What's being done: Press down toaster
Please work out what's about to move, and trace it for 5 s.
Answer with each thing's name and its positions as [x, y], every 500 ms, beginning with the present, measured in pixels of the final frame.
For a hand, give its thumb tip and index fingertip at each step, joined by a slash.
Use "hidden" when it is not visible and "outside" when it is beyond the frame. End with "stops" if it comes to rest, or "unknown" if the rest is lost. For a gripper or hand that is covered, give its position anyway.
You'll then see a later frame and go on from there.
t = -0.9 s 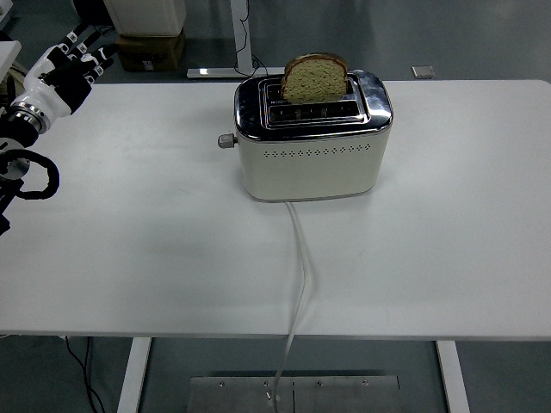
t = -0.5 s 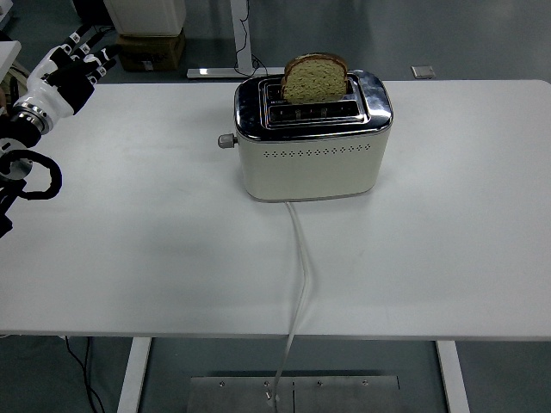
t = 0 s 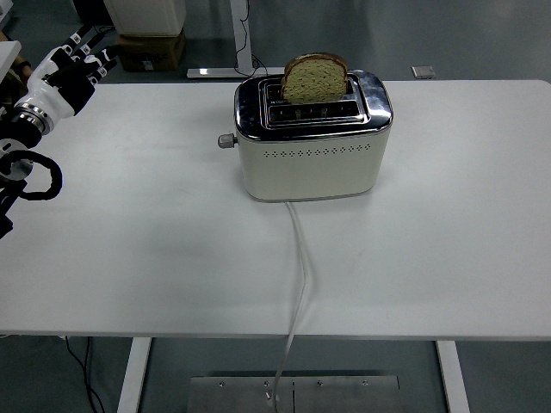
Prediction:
black and white robot hand: [120, 48]/[90, 25] [121, 50]/[92, 26] [140, 37]/[113, 14] [164, 36]/[147, 0] [187, 93]/[195, 20] [166, 136]/[196, 68] [175, 172]/[208, 111] [188, 181]/[220, 122] [194, 188]/[226, 130] [196, 193]/[228, 138] [198, 197]/[229, 141]

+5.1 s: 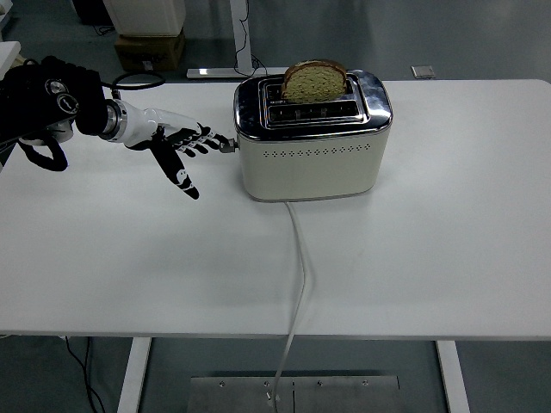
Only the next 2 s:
black and white robot hand: [198, 198]/[229, 142] [200, 206]/[229, 151] [196, 214]/[221, 159] [189, 209]/[210, 154] [178, 194]/[197, 139]

